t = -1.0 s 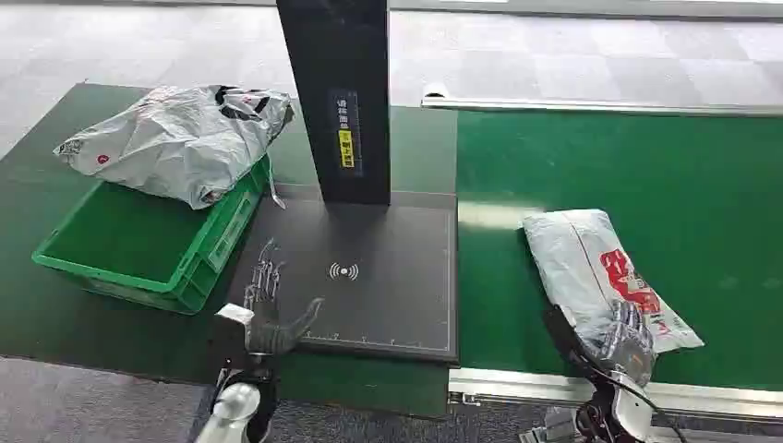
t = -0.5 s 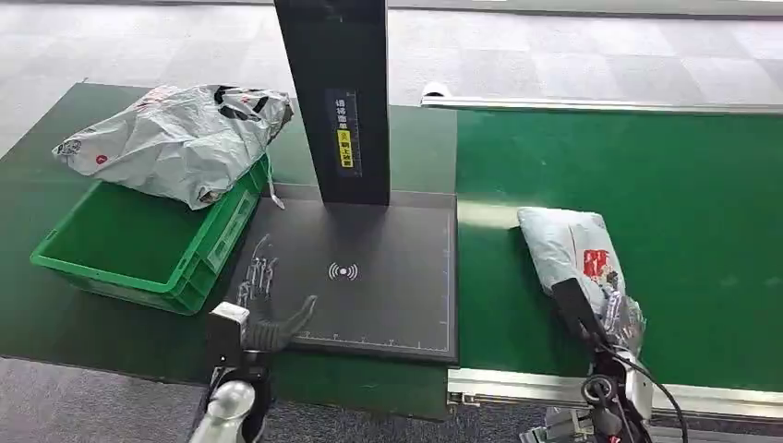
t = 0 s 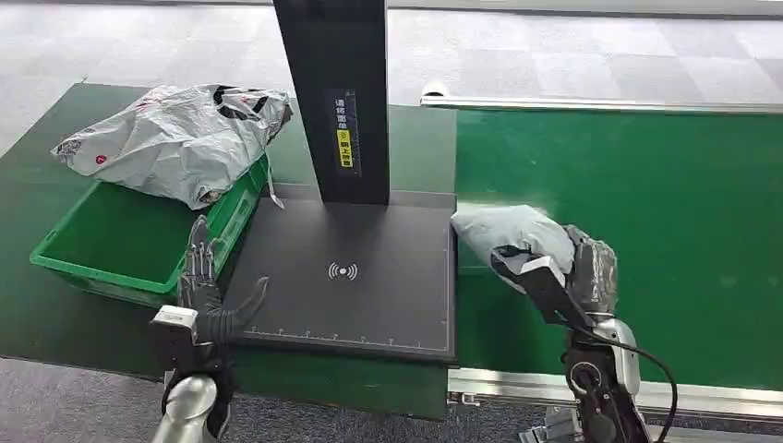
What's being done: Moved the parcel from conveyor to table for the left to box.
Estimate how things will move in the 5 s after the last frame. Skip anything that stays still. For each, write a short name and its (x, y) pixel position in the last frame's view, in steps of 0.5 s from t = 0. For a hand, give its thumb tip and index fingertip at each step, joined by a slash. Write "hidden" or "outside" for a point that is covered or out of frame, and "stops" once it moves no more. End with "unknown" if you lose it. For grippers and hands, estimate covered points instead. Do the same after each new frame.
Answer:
small white parcel with red logo: (515, 244) (394, 242) (330, 263) (321, 296) (321, 302) (331, 295) (336, 282) (276, 234) (158, 179) (91, 168) (120, 206)
left robot hand: (266, 278)/(203, 217) (225, 258)/(148, 202) (210, 249)/(129, 194) (215, 254)/(136, 192) (291, 286)/(250, 210) (342, 292)/(327, 228) (347, 271)/(336, 235) (266, 223)/(246, 192) (146, 170)/(109, 141) (108, 159)/(64, 130) (147, 184)/(115, 162)
right robot hand: (527, 258)/(564, 229) (400, 242)/(427, 212) (324, 254)/(336, 194) (356, 243)/(362, 155) (437, 259)/(455, 180) (468, 275)/(488, 197) (476, 278)/(496, 200) (483, 287)/(510, 217) (489, 301)/(519, 233) (486, 295)/(515, 228) (478, 288)/(505, 218)

